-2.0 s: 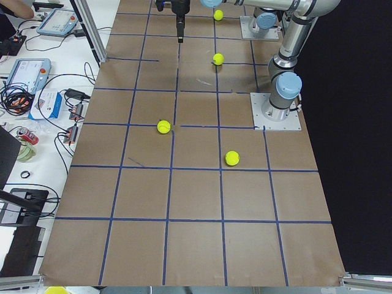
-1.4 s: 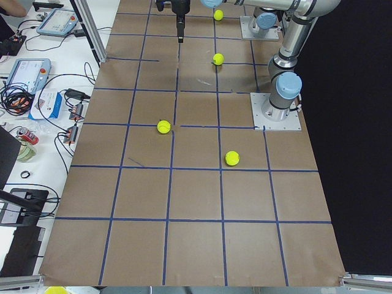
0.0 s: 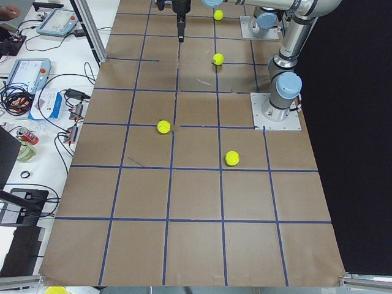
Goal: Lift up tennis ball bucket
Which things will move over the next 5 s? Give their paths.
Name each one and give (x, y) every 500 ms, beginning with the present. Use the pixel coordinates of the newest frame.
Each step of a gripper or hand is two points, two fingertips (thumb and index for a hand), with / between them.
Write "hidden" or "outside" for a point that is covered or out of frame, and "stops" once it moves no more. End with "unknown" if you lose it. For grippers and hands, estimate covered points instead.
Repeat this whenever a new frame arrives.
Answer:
human hand: (17, 14)/(21, 12) (27, 14)/(31, 11) (34, 15)/(39, 10) (36, 16)/(43, 13) stops
robot's right gripper: outside outside outside outside outside outside outside (156, 1)/outside (157, 2)/outside outside outside

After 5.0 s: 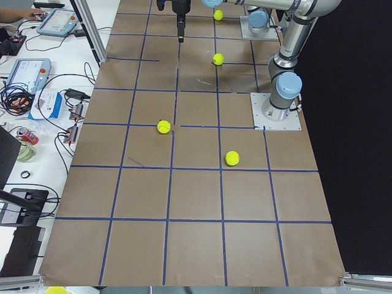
white tennis ball can: hidden hidden hidden (159, 38) (164, 43) (169, 49) (173, 55) stops
robot's left gripper: (181, 42)/(181, 30) (181, 42)/(181, 31) (181, 42)/(181, 30) (181, 42)/(181, 30) (181, 42)/(181, 30) (181, 42)/(181, 30) (181, 42)/(181, 30) (180, 43)/(180, 30) (175, 55)/(175, 41) (168, 65)/(168, 50) (170, 65)/(169, 50)
robot's right gripper: outside (151, 16)/(143, 11) (161, 36)/(150, 34) (165, 42)/(154, 41) (170, 48)/(159, 48) (176, 51)/(162, 51) (171, 39)/(157, 38) (170, 17)/(157, 13) (171, 4)/outside outside outside

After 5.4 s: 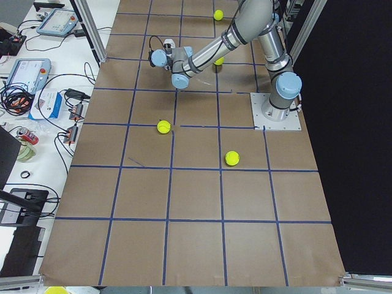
white tennis ball can: (171, 54) (165, 49) (158, 44) (156, 46) (154, 52) (154, 56) stops
robot's left gripper: (173, 64)/(171, 50) (170, 51)/(169, 48) (163, 35)/(162, 34) (153, 37)/(153, 36) (156, 39)/(157, 38) (158, 44)/(158, 43) (157, 47)/(159, 46) (154, 41)/(161, 34) (166, 33)/(172, 24) (186, 46)/(189, 35) (187, 46)/(188, 34)

